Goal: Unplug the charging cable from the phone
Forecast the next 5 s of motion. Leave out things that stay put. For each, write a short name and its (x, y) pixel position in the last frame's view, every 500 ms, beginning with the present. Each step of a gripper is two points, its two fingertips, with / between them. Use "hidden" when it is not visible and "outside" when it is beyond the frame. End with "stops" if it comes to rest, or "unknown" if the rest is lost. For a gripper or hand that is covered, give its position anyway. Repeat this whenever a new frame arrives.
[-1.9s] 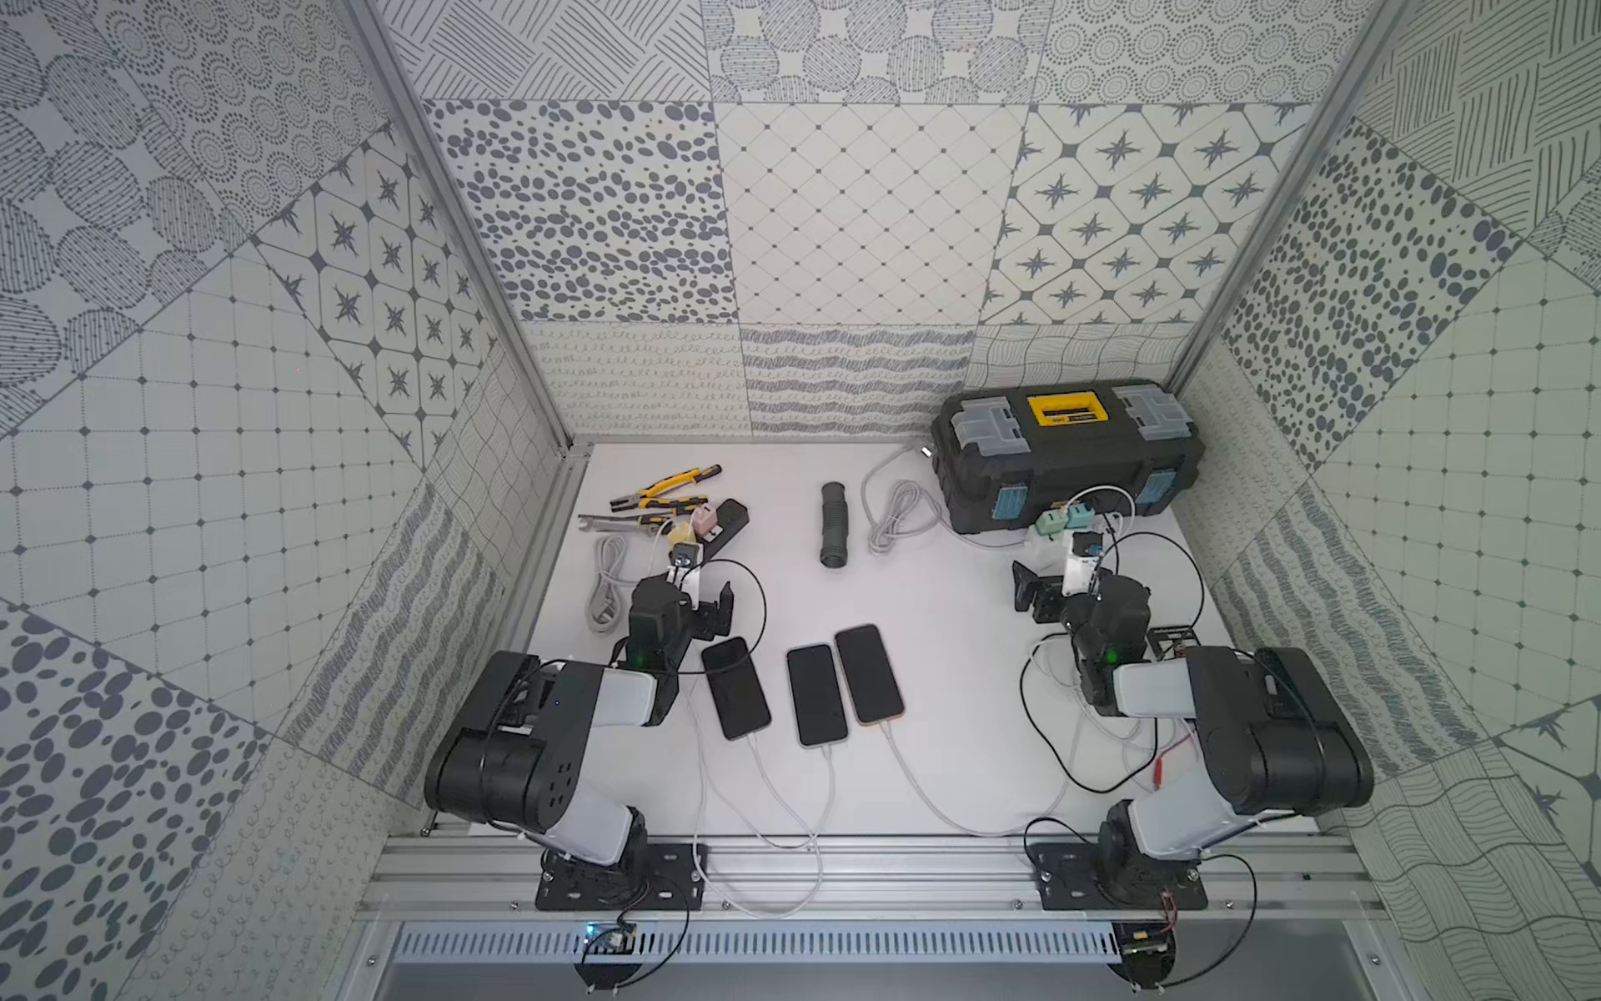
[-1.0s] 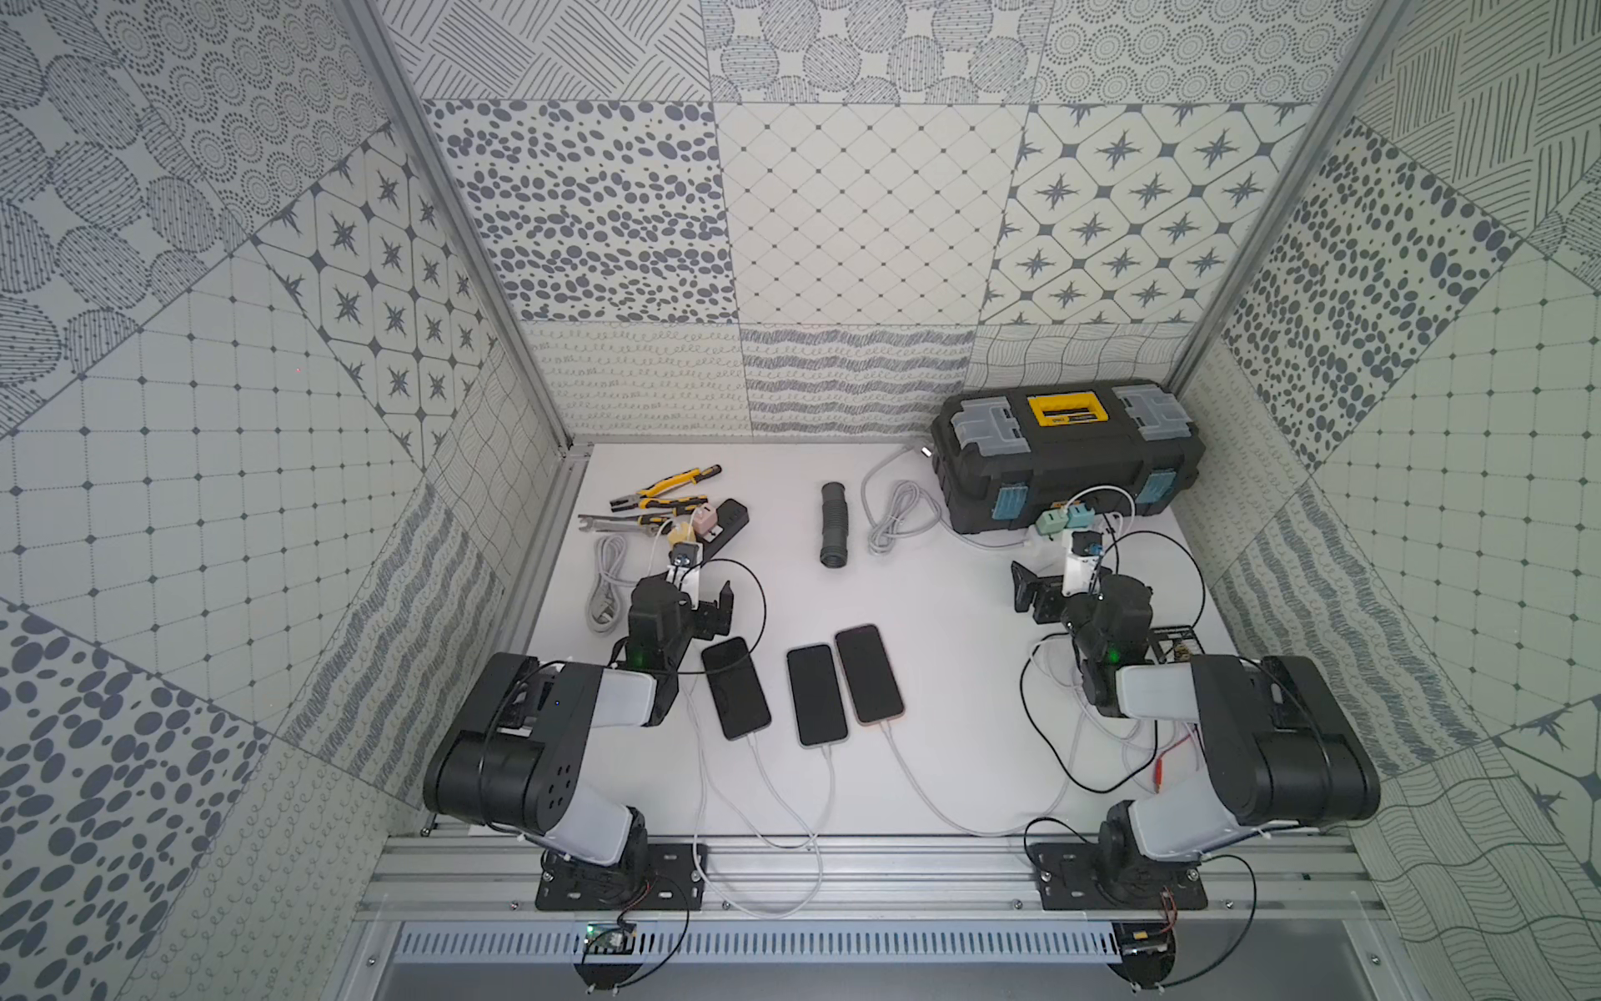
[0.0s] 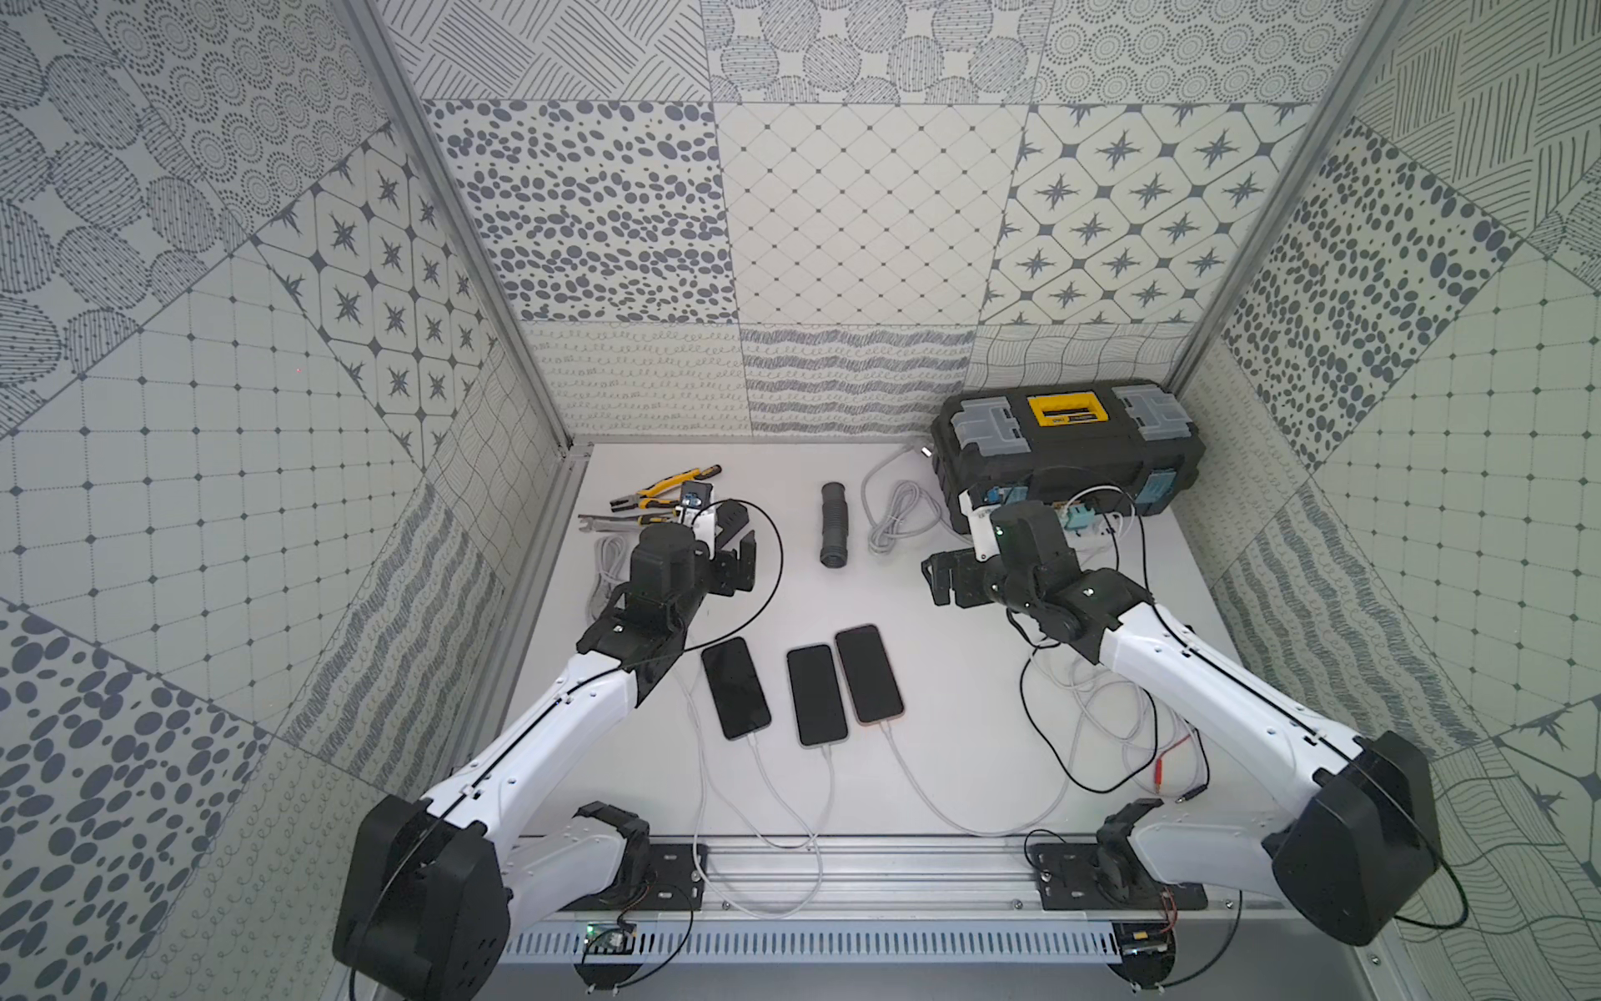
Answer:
phone in pink case: (868, 673) (868, 673) (868, 673) (868, 673) (868, 673) (868, 673) (868, 673) (868, 673) (874, 671) (886, 638) (888, 582)
white charging cable of pink phone: (1006, 831) (1006, 831) (1006, 831) (1006, 831) (1006, 831) (1006, 831) (1006, 831) (1006, 831) (1010, 832) (1020, 813) (1023, 766)
left gripper: (751, 531)/(718, 533) (747, 558)/(710, 559) (745, 571)/(708, 571) (745, 575)/(708, 575) (745, 577)/(708, 577) (745, 578)/(708, 578) (745, 578)/(708, 578) (745, 578)/(708, 578) (748, 577)/(711, 576) (767, 566)/(728, 561) (804, 539)/(766, 527)
right gripper: (923, 563)/(963, 556) (876, 638)/(920, 629) (848, 676)/(899, 665) (839, 687)/(894, 674) (840, 688)/(895, 676) (842, 688)/(896, 676) (843, 688)/(896, 676) (842, 688)/(896, 676) (847, 686)/(902, 674) (861, 653)/(913, 639) (876, 598)/(909, 577)

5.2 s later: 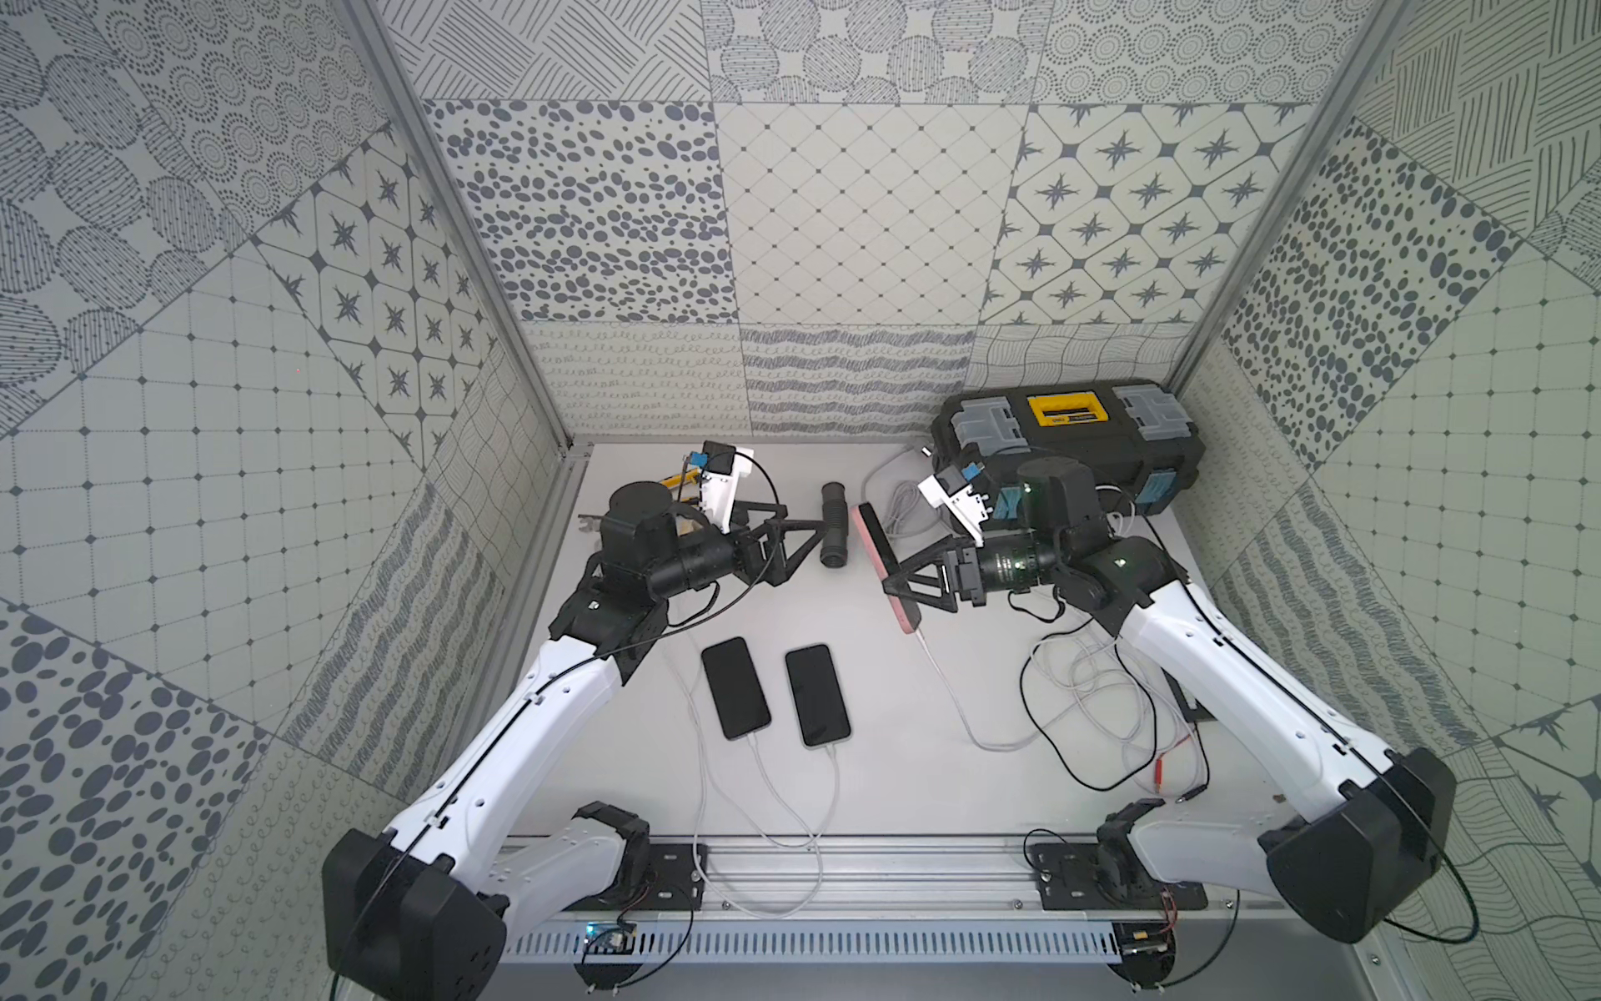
left gripper: (823, 526)/(788, 508) (854, 517)/(833, 499) (878, 526)/(863, 508) (876, 526)/(866, 513) (881, 530)/(868, 515) (881, 526)/(868, 504) (881, 524)/(868, 496) (883, 528)/(869, 500) (882, 533)/(868, 505) stops
right gripper: (883, 586)/(901, 561) (888, 577)/(890, 551) (880, 581)/(883, 553) (880, 587)/(882, 555) (916, 578)/(904, 546) (921, 622)/(912, 590) (918, 657)/(912, 631) (903, 667)/(902, 651) (905, 670)/(905, 660) stops

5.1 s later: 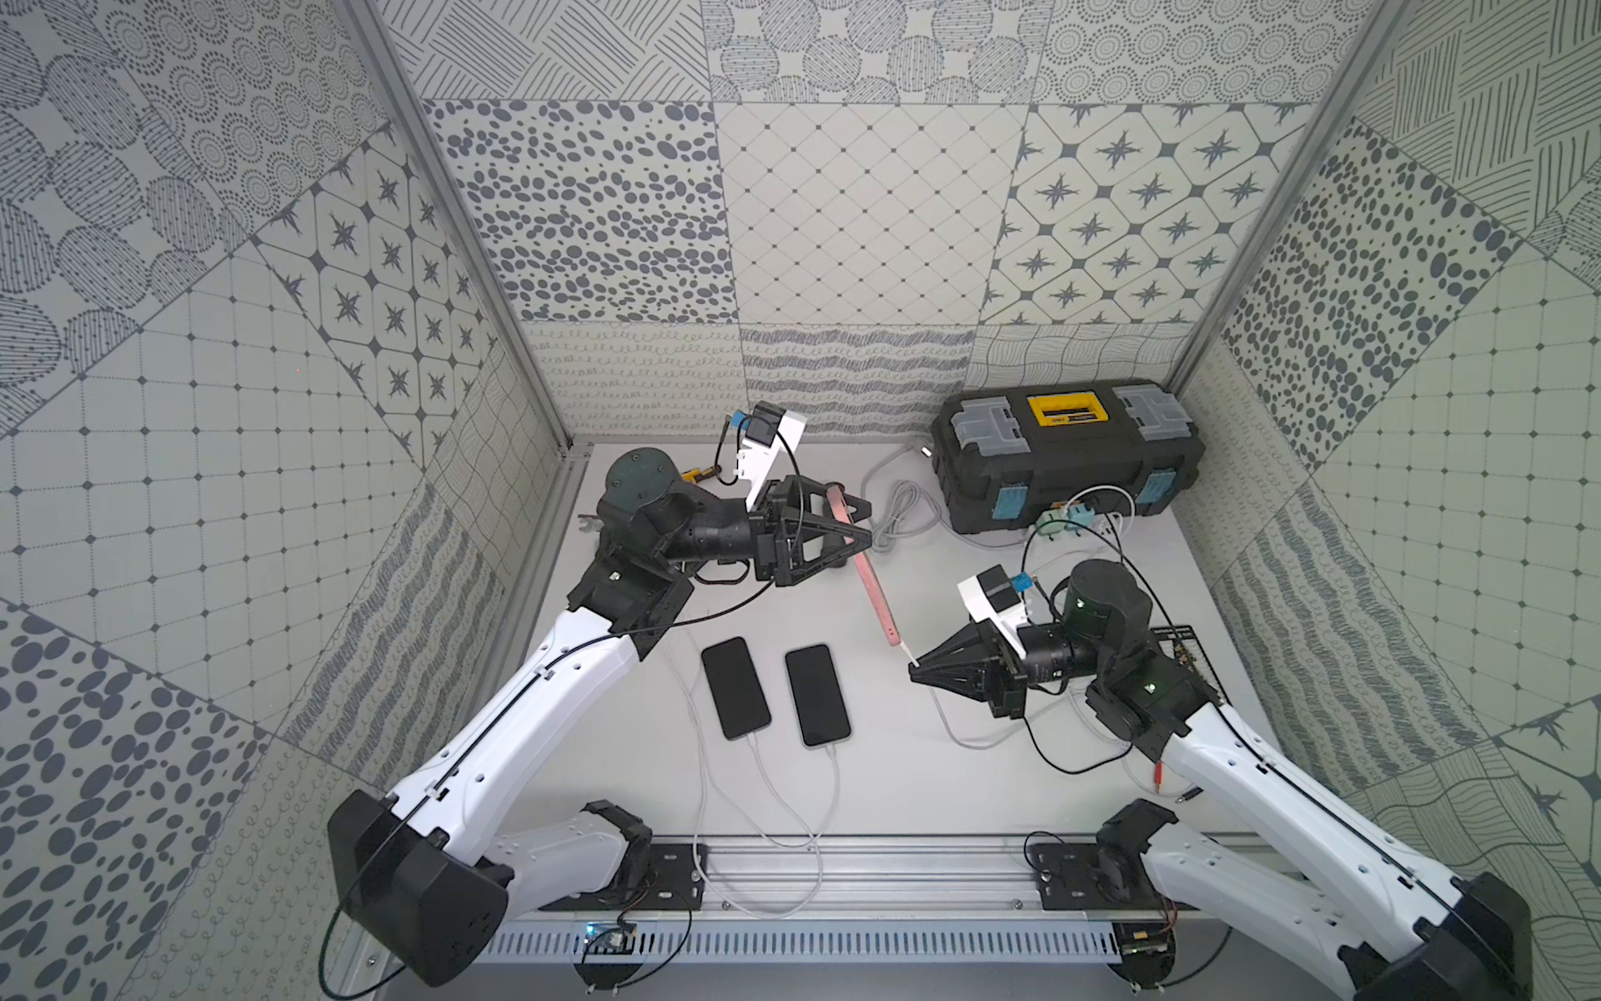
white charging cable of pink phone: (1006, 741) (997, 758) (991, 768) (991, 793) stops
left gripper: (873, 538)/(858, 508) (861, 534)/(848, 498) (858, 538)/(845, 503) (856, 543)/(843, 508) (856, 552)/(844, 515) (857, 564)/(847, 524) (864, 567)/(856, 529) (868, 568)/(861, 531) (868, 570)/(861, 529) (866, 579)/(857, 524) (853, 561)/(823, 514)
right gripper: (910, 673)/(910, 663) (921, 670)/(922, 662) (936, 646)/(938, 638) (956, 663)/(961, 656) (930, 633)/(948, 612) (909, 609)/(929, 574) (890, 622)/(889, 574) (866, 631)/(868, 582) (861, 635)/(866, 589) (864, 641)/(869, 596) (866, 614)/(898, 589)

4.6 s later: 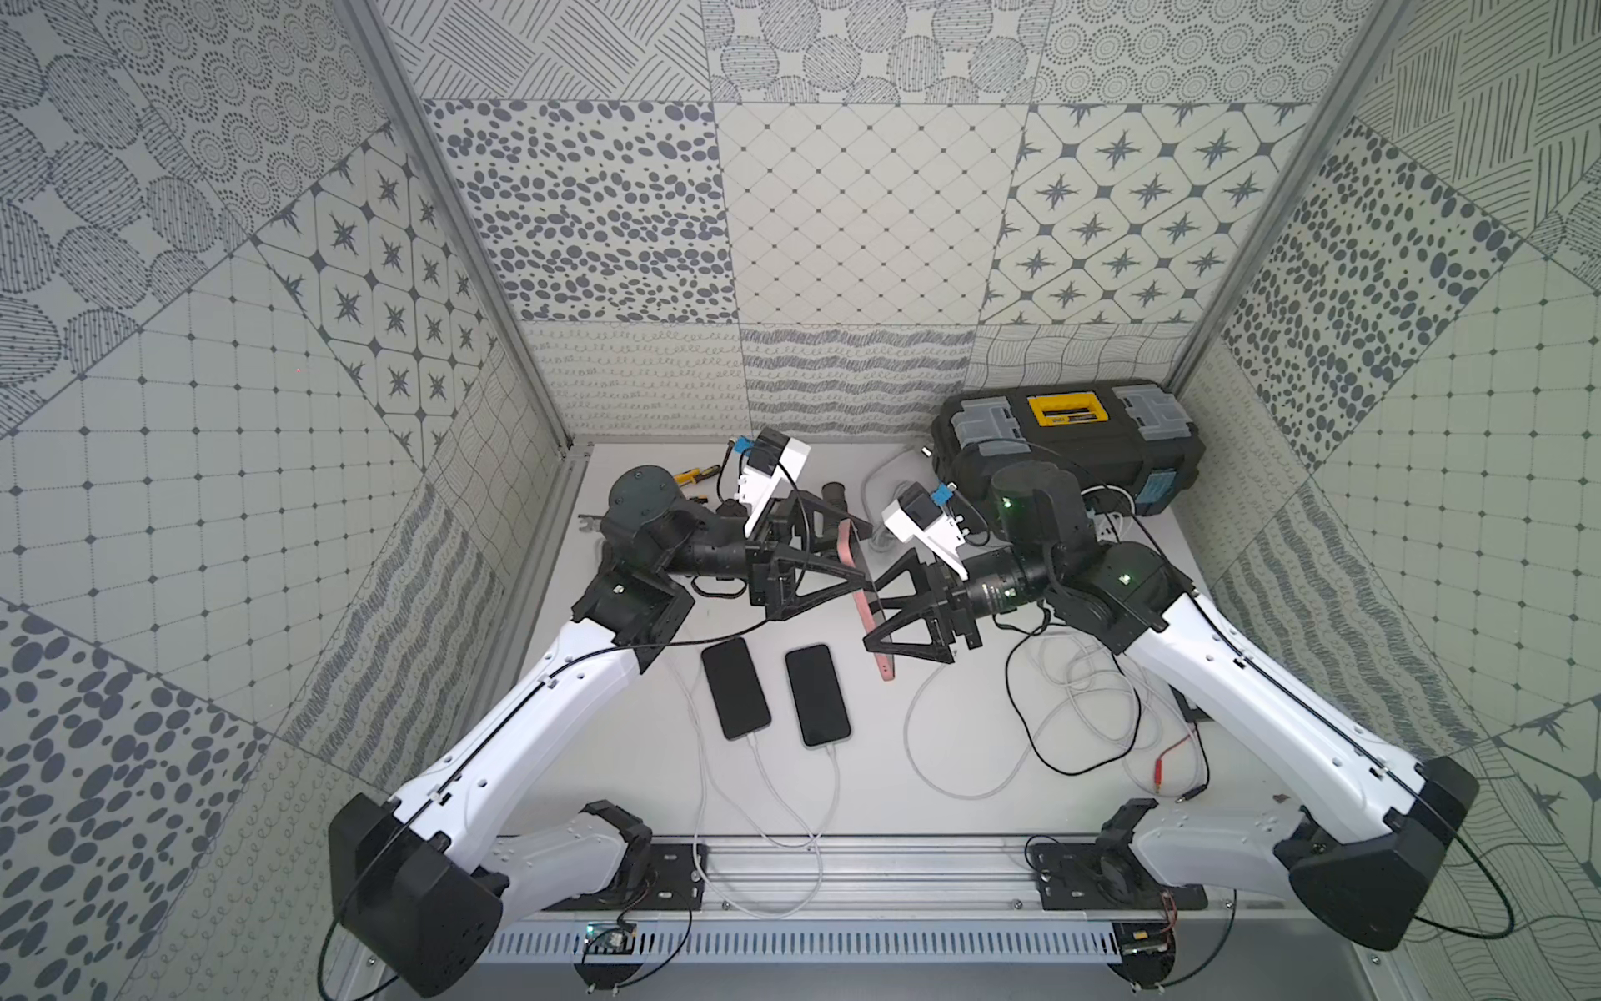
phone in pink case: (866, 598) (884, 581) (889, 603) (891, 630) (891, 638) stops
left gripper: (866, 581)/(856, 523) (851, 558)/(818, 513) (838, 552)/(794, 516) (828, 551)/(777, 521) (825, 550)/(772, 521) (821, 548)/(769, 521) (812, 550)/(760, 523) (792, 545)/(742, 523) stops
right gripper: (866, 643)/(870, 598) (866, 610)/(902, 588) (866, 623)/(913, 608) (866, 645)/(918, 632) (865, 651)/(918, 638) (863, 653)/(918, 640) (853, 655)/(914, 641) (803, 676)/(861, 663) (785, 697)/(847, 683) (782, 712)/(845, 697) (786, 712)/(844, 697)

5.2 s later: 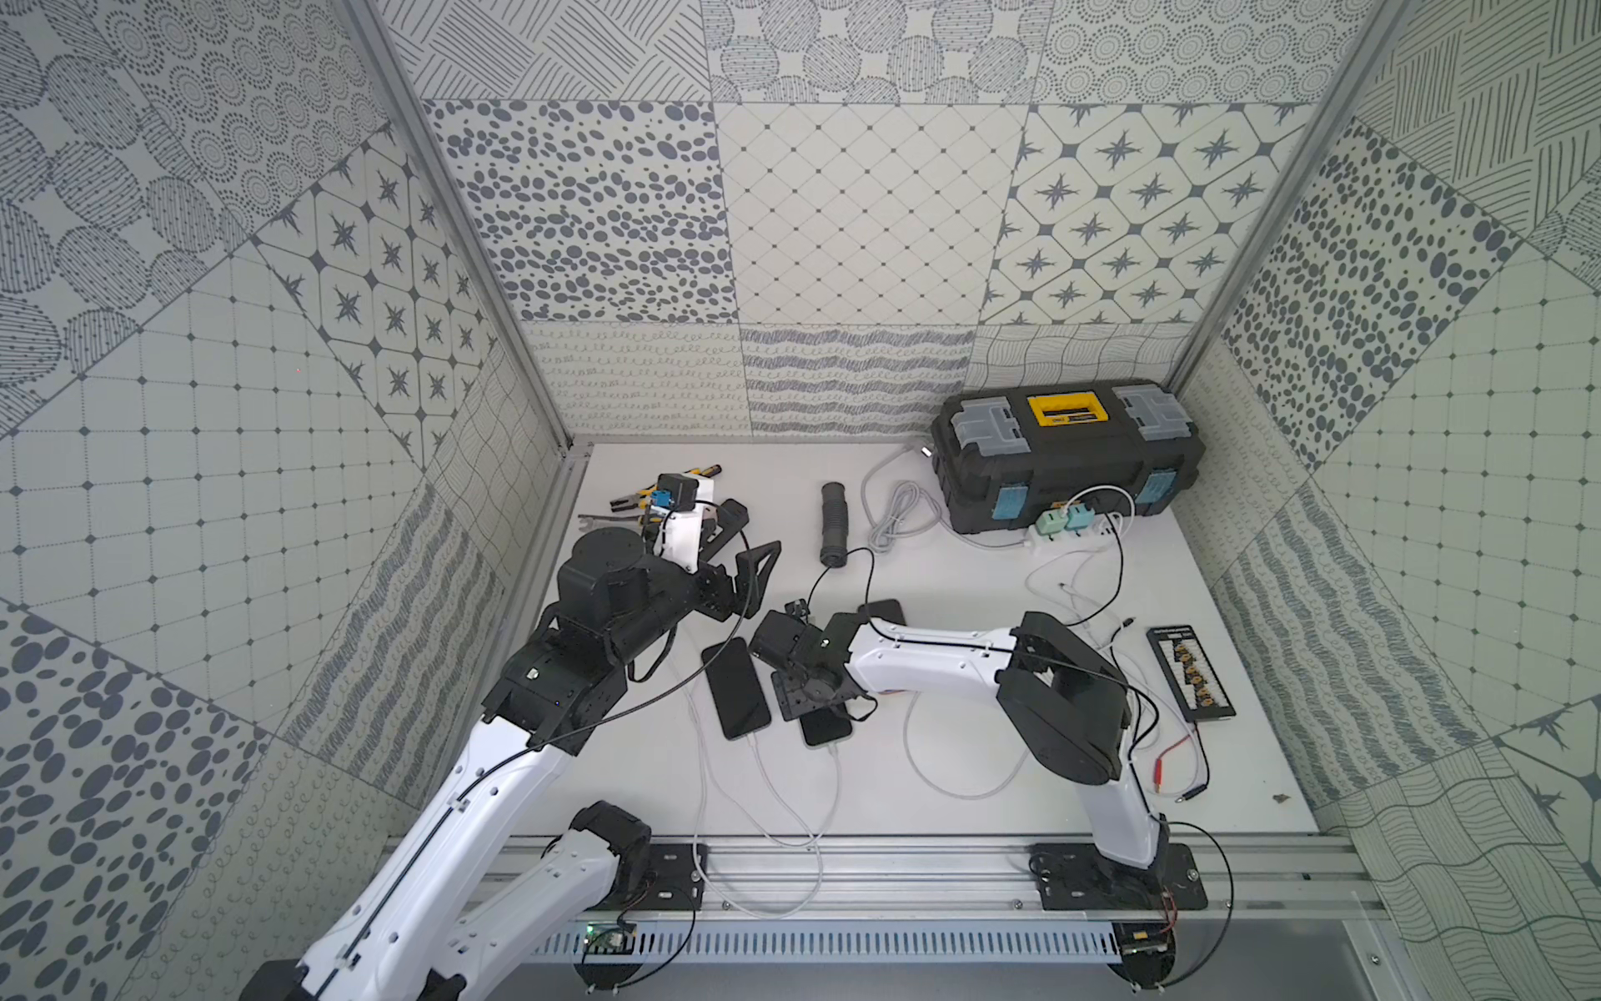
phone in light blue case: (816, 693) (833, 648) (850, 618) (845, 583) (851, 586) (853, 584) (845, 589) (841, 601) (840, 597) (838, 580) (836, 563)
white charging cable of blue phone: (751, 821) (760, 788) (768, 766) (771, 738) (774, 730) (776, 726) (773, 730) (773, 733) (773, 730) (772, 720) (771, 711)
left gripper: (780, 543)/(733, 523) (783, 543)/(735, 523) (800, 551)/(748, 523) (823, 563)/(776, 526) (837, 568)/(803, 536) (847, 572)/(826, 546) (846, 571)/(831, 552) (844, 567)/(831, 557) (843, 560)/(828, 550) (843, 544)/(822, 524) (843, 528)/(816, 498)
right gripper: (788, 711)/(843, 696) (805, 663)/(861, 648) (825, 621)/(878, 608) (833, 578)/(858, 563) (847, 587)/(856, 560) (855, 589)/(856, 553) (846, 594)/(848, 555) (837, 604)/(839, 562) (840, 613)/(842, 572) (853, 637)/(855, 599) (865, 661)/(868, 626)

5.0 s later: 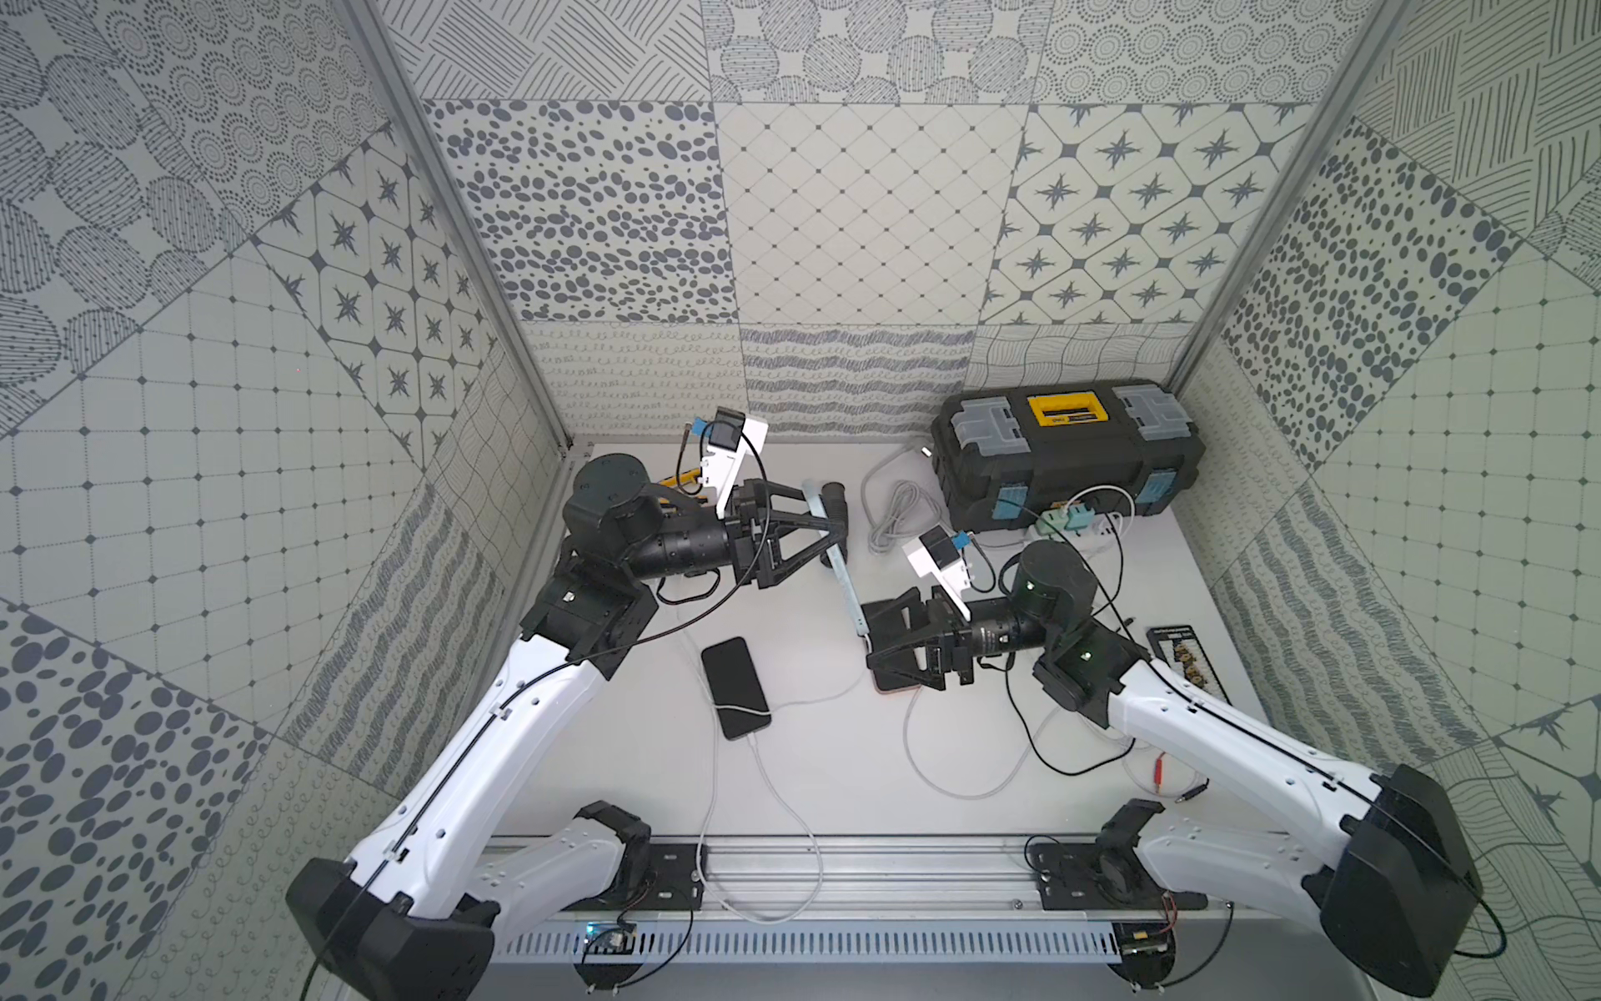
white charging cable of blue phone: (771, 711) (768, 710) (768, 713) (773, 723) (780, 753) stops
right gripper: (866, 661)/(868, 626) (859, 661)/(858, 643) (856, 656)/(858, 648) (853, 666)/(856, 658) (848, 673)/(850, 666) (848, 671)/(856, 658) (856, 633)/(866, 606) (864, 621)/(861, 577) (851, 623)/(843, 572) (834, 631)/(834, 580) (829, 633)/(831, 584)

